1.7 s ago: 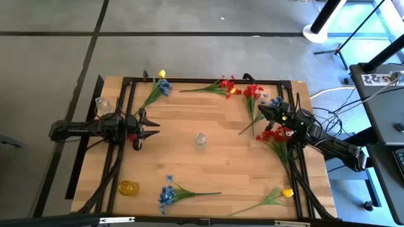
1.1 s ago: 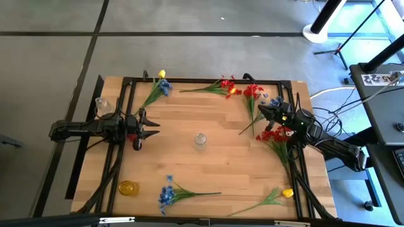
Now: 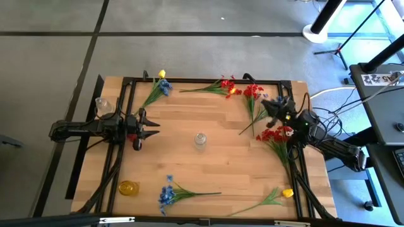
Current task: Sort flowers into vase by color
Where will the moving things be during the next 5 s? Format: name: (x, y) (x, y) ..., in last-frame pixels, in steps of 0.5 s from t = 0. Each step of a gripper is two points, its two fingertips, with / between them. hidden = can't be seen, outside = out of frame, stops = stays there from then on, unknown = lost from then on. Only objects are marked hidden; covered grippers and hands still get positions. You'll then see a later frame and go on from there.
red flower bunch: (252, 104) (252, 104) (252, 104) (252, 104) (250, 105) (247, 106) (236, 105) (222, 105) (210, 105) (205, 110) (201, 116)
red flower bunch: (216, 88) (216, 88) (216, 88) (216, 88) (215, 88) (214, 88) (211, 88) (208, 88) stops
yellow tulip: (216, 91) (216, 91) (216, 91) (216, 91) (216, 91) (216, 91) (211, 93) (206, 96) (201, 98) stops
robot's right gripper: (262, 101)/(262, 100) (253, 105)/(253, 105) (246, 110)/(247, 109) (250, 102)/(260, 100) (248, 105)/(256, 104) (241, 109)/(249, 107) (242, 113)/(249, 110) (232, 107)/(233, 107) (206, 117)/(206, 116) (199, 116)/(199, 115) (195, 122)/(196, 120)

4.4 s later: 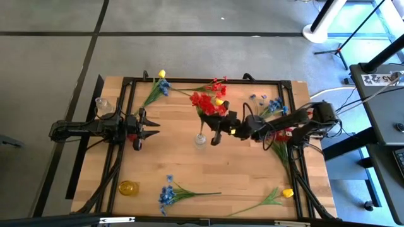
red flower bunch: (206, 109) (201, 115) (201, 119) (203, 122) (206, 125) stops
red flower bunch: (206, 88) (206, 88) (206, 88) (206, 88) (206, 88) (206, 88) (206, 88) (206, 87) (206, 83) (203, 75) (186, 93)
robot's left gripper: (160, 126)/(159, 132) (157, 124)/(156, 130) (152, 129)/(150, 135) (167, 119)/(167, 124) (180, 96)/(184, 103) (185, 80)/(188, 86) (194, 79)/(197, 85) (193, 86)/(195, 91) (195, 89)/(195, 90) (195, 76)/(195, 76) (170, 112)/(170, 112)
robot's right gripper: (200, 114)/(200, 114) (196, 121)/(196, 119) (195, 126)/(197, 120) (205, 132)/(207, 121) (213, 142)/(214, 130) (217, 150)/(220, 139) (219, 153)/(221, 142) (219, 152)/(222, 141) (219, 152)/(222, 141) (223, 151)/(225, 139) (220, 155)/(221, 141)

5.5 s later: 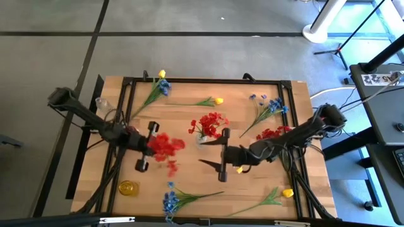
red flower bunch: (164, 151) (179, 159) (188, 161) (187, 153) (197, 150) (199, 141) (197, 135) (196, 135) (197, 137) stops
robot's left gripper: (170, 151)/(170, 151) (187, 165)/(187, 165) (192, 157)/(192, 158) (188, 149)/(188, 157) (174, 161)/(173, 169) (176, 158)/(175, 166) (177, 157)/(176, 164) (174, 146)/(173, 153) (174, 133)/(174, 140) (175, 141)/(173, 148) (185, 145)/(184, 152)
robot's right gripper: (198, 159)/(200, 144) (186, 167)/(187, 152) (185, 159)/(185, 156) (185, 155)/(185, 155) (194, 148)/(194, 148) (197, 140)/(197, 140) (194, 132)/(194, 132) (193, 135)/(194, 132) (195, 137)/(199, 126) (197, 141)/(201, 125) (201, 142)/(204, 124)

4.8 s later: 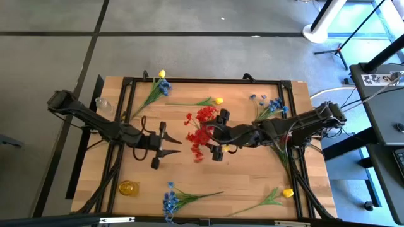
red flower bunch: (278, 148) (278, 148) (278, 148) (278, 148) (273, 149) (258, 152) (237, 156) (232, 158) (231, 156) (227, 149) (229, 156)
yellow tulip: (267, 201) (267, 201) (267, 201) (267, 201) (267, 201) (259, 201) (246, 201) stops
robot's left gripper: (182, 144)/(181, 151) (186, 144)/(186, 151) (171, 147)/(169, 154) (171, 155)/(169, 163) (171, 155)/(169, 162) (175, 144)/(174, 152) (176, 143)/(175, 150) (175, 150)/(173, 157) (174, 152)/(172, 159) (174, 151)/(172, 158) (176, 145)/(175, 152)
robot's right gripper: (198, 142)/(201, 125) (207, 137)/(211, 119) (249, 121)/(259, 110) (267, 149)/(279, 145) (272, 151)/(277, 148) (245, 145)/(245, 145) (231, 156)/(234, 153) (238, 162)/(245, 152) (235, 162)/(239, 157) (231, 147)/(231, 147) (231, 166)/(231, 165)

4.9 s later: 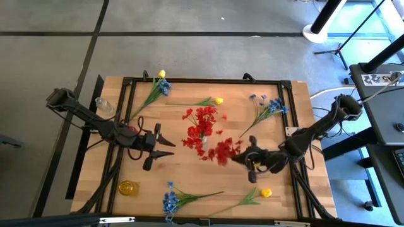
red flower bunch: (203, 122) (203, 122) (203, 122) (202, 121) (204, 120) (205, 120) (207, 121) (209, 122) (211, 123) (212, 125) (217, 129)
red flower bunch: (197, 139) (197, 139) (197, 139) (197, 137) (200, 133) (201, 132) (203, 132) (204, 133) (206, 134) (206, 136) (212, 138)
red flower bunch: (229, 154) (230, 163) (231, 152) (228, 133) (216, 131) (212, 132) (214, 133) (216, 133) (218, 134) (220, 133) (225, 133)
robot's left gripper: (176, 146)/(174, 153) (177, 141)/(176, 148) (183, 146)/(182, 153) (184, 145)/(183, 152) (184, 144)/(183, 151) (181, 139)/(181, 146) (179, 137)/(179, 144) (180, 133)/(181, 139) (180, 130)/(181, 137) (179, 118)/(181, 124) (163, 98)/(167, 102)
robot's right gripper: (231, 159)/(231, 159) (229, 174)/(228, 173) (215, 152)/(215, 151) (213, 129)/(214, 128) (208, 128)/(208, 128) (204, 129)/(204, 128) (204, 131)/(205, 126) (209, 138)/(211, 128) (210, 134)/(210, 133) (211, 137)/(212, 132) (216, 138)/(219, 121)

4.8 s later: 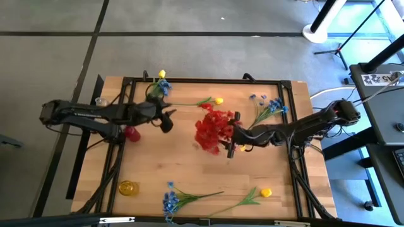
red flower bunch: (213, 125) (222, 135) (225, 139) (228, 144) (229, 144) (229, 144) (229, 144) (229, 144) (225, 142) (218, 139) (213, 136)
red flower bunch: (209, 137) (216, 140) (218, 147) (220, 154) (221, 155) (221, 155) (221, 154) (221, 153) (217, 151) (210, 148) (204, 146)
red flower bunch: (220, 131) (232, 136) (235, 143) (238, 151) (239, 152) (239, 152) (239, 152) (239, 152) (237, 150) (234, 146) (231, 144)
clear glass vase: hidden (220, 154) (223, 158) (225, 162) (225, 163) (225, 163) (225, 162) (225, 160) (221, 158) (214, 156) (209, 153)
robot's left gripper: (172, 104)/(175, 108) (161, 97)/(165, 100) (173, 104)/(177, 108) (185, 118)/(187, 123) (198, 150)/(197, 157) (218, 154)/(216, 164) (227, 154)/(225, 166) (232, 155)/(231, 165) (231, 157)/(231, 162) (219, 150)/(219, 155) (215, 147)/(215, 152)
robot's right gripper: (211, 137)/(214, 124) (221, 134)/(226, 118) (223, 145)/(224, 129) (228, 151)/(228, 135) (228, 153)/(227, 137) (228, 152)/(227, 136) (228, 152)/(228, 136) (228, 152)/(228, 136) (228, 152)/(228, 136) (229, 152)/(229, 136) (221, 147)/(222, 131)

